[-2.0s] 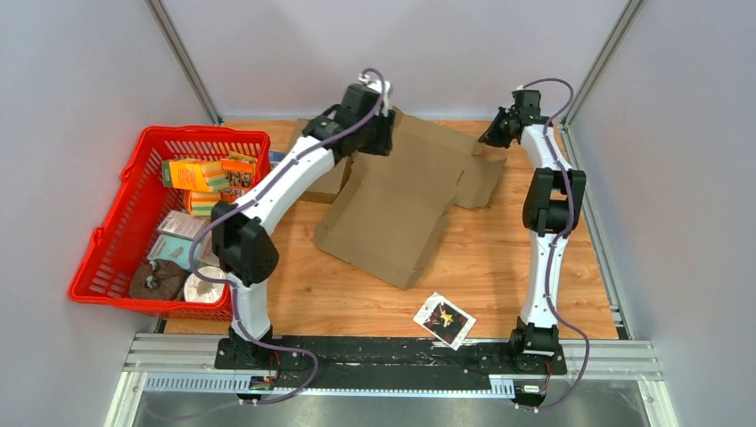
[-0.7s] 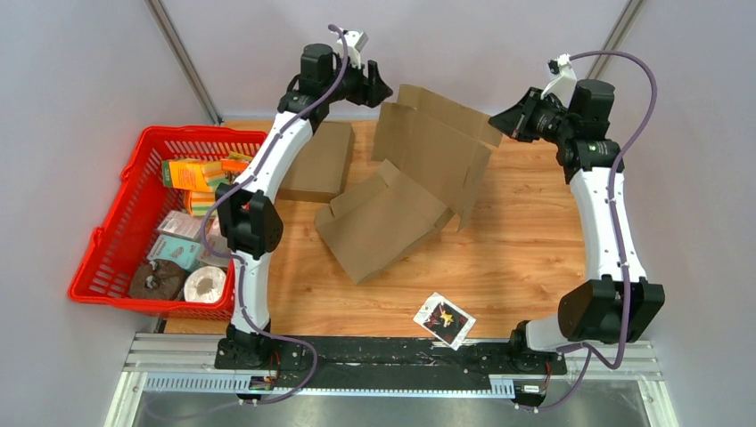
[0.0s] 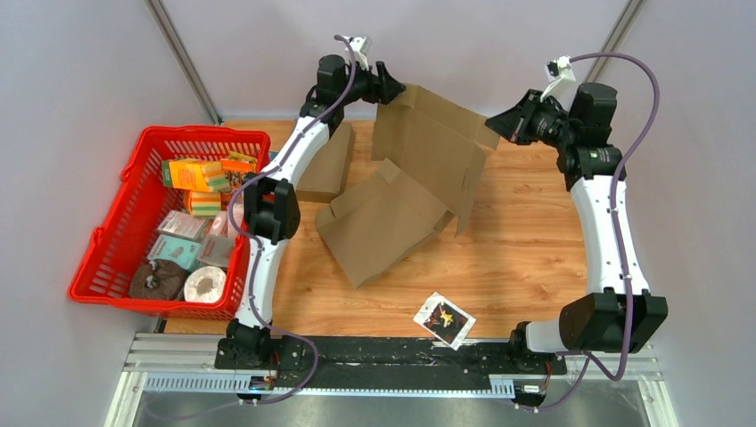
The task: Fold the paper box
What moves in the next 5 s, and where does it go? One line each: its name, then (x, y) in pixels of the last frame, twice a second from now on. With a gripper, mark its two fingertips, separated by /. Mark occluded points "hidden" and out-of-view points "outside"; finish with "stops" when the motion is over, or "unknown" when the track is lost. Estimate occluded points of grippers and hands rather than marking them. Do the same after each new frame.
unfolded brown cardboard box: (409, 185) (405, 186) (412, 193) (418, 200) (418, 202) (414, 202) (402, 199) (393, 198) (398, 215) stops
robot's left gripper: (388, 83)/(405, 87) (406, 92)/(406, 92) (390, 96)/(390, 96) (385, 104)/(385, 104) (384, 107)/(384, 107) (384, 103)/(384, 103) (390, 103)/(396, 105) (399, 96)/(410, 99) (387, 116)/(403, 115) (375, 119)/(394, 120) (351, 105)/(352, 104)
robot's right gripper: (488, 121)/(488, 121) (487, 120)/(489, 120) (468, 131)/(500, 125) (432, 121)/(459, 99) (410, 129)/(429, 106) (419, 119)/(420, 118) (423, 114)/(423, 114) (418, 117)/(418, 117) (413, 127)/(413, 127) stops

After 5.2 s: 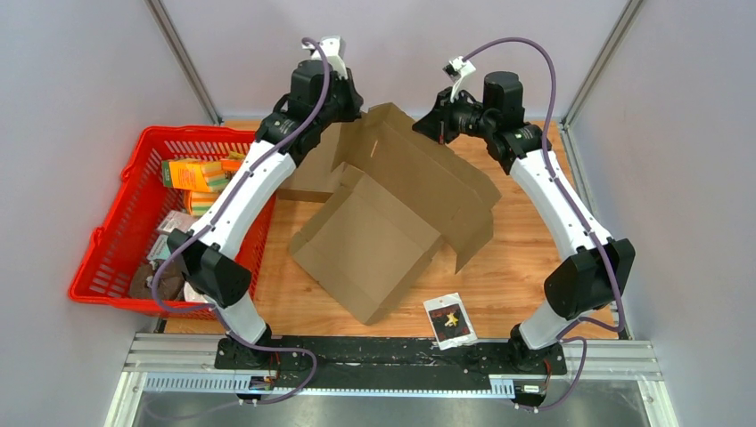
unfolded brown cardboard box: (396, 210) (396, 210) (399, 213) (400, 212) (405, 215) (408, 218) (409, 220) (409, 219) (411, 218) (411, 215) (413, 210)
robot's left gripper: (362, 100)/(362, 100) (400, 134)/(400, 134) (343, 169)/(343, 169) (346, 160)/(346, 160) (353, 167)/(353, 167) (359, 185)/(361, 185) (367, 167)/(367, 167) (357, 165)/(357, 165) (368, 182)/(368, 182) (359, 192)/(364, 193) (343, 162)/(343, 162)
robot's right gripper: (414, 126)/(414, 126) (412, 126)/(412, 126) (421, 129)/(421, 129) (420, 130)/(420, 130) (419, 132)/(419, 132) (419, 135)/(419, 135) (421, 132)/(421, 132) (421, 131)/(421, 131) (421, 130)/(421, 130) (428, 128)/(428, 128) (436, 121)/(436, 121)

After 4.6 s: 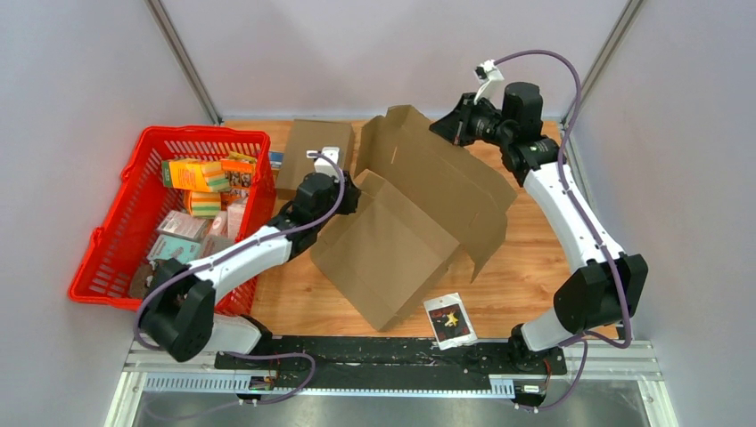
unfolded brown cardboard box: (411, 215) (413, 209) (417, 207) (416, 220) (413, 228) (407, 234) (406, 236) (405, 237) (404, 237) (407, 234) (411, 231)
robot's left gripper: (352, 189)/(358, 189) (349, 165)/(349, 165) (370, 181)/(370, 181) (371, 185)/(374, 184) (353, 143)/(372, 145) (346, 154)/(367, 157) (364, 153)/(377, 157) (373, 162)/(373, 162) (365, 169)/(365, 169) stops
robot's right gripper: (432, 126)/(432, 126) (436, 120)/(436, 120) (436, 117)/(436, 117) (427, 135)/(427, 135) (419, 147)/(419, 147) (402, 163)/(402, 163) (402, 163)/(402, 163) (397, 174)/(411, 158) (407, 171)/(429, 194) (411, 167)/(416, 194) (416, 161)/(416, 161)

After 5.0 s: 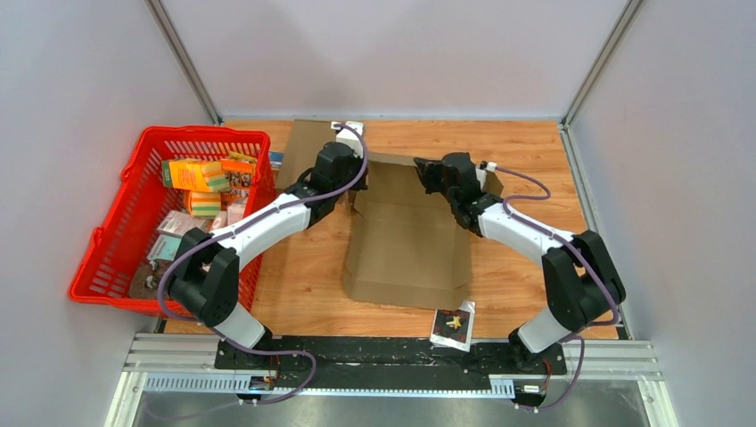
unfolded brown cardboard box: (412, 229) (425, 215) (431, 202) (441, 207) (443, 208) (446, 210) stops
robot's left gripper: (364, 169)/(367, 169) (368, 182)/(368, 182) (380, 211)/(380, 211) (360, 213)/(360, 213) (350, 188)/(357, 187) (364, 171)/(371, 172) (374, 170)/(383, 173) (397, 184)/(402, 186) (355, 169)/(364, 173) (371, 159)/(381, 168) (381, 171)/(385, 176)
robot's right gripper: (418, 159)/(418, 159) (440, 141)/(440, 142) (447, 131)/(446, 132) (441, 142)/(441, 143) (442, 147)/(442, 147) stops

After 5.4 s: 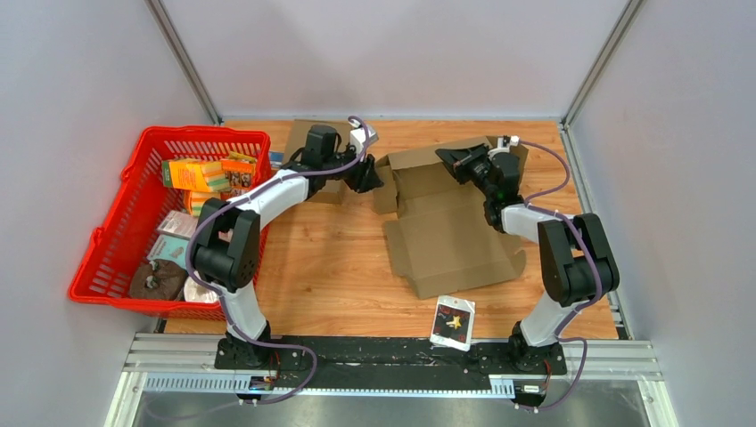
robot's left gripper: (378, 177)/(384, 184) (375, 178)/(382, 184) (386, 177)/(391, 182) (385, 183)/(391, 189) (344, 166)/(359, 176) (344, 160)/(358, 169) (363, 164)/(374, 177) (384, 171)/(389, 178) (382, 165)/(396, 177) (387, 165)/(401, 171) (388, 160)/(397, 163)

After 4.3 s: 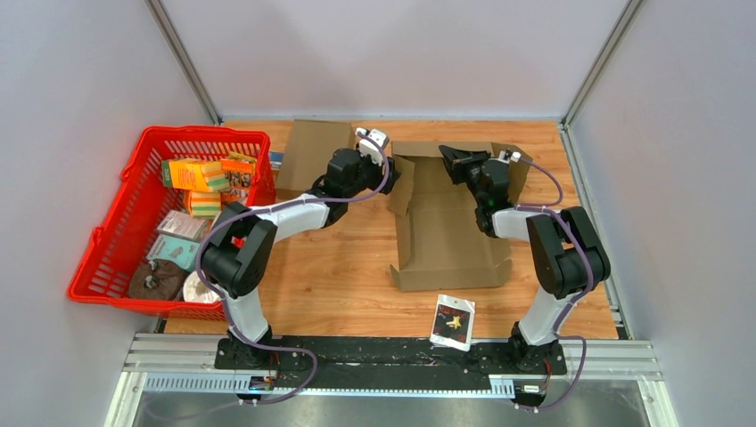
unfolded brown cardboard box: (452, 215) (445, 214) (438, 214) (430, 214) (417, 211) (415, 212) (412, 213) stops
robot's left gripper: (384, 164)/(400, 173) (384, 161)/(401, 169) (387, 163)/(388, 164) (382, 164)/(382, 164) (370, 165)/(370, 165) (363, 167)/(363, 167) stops
robot's right gripper: (440, 147)/(440, 147) (441, 146)/(441, 146) (436, 149)/(436, 149) (432, 152)/(432, 152) (417, 155)/(429, 172) (458, 189)/(467, 190) (458, 166)/(486, 176) (449, 150)/(456, 158) (455, 143)/(467, 161) (462, 207)/(462, 207) (461, 193)/(461, 193)

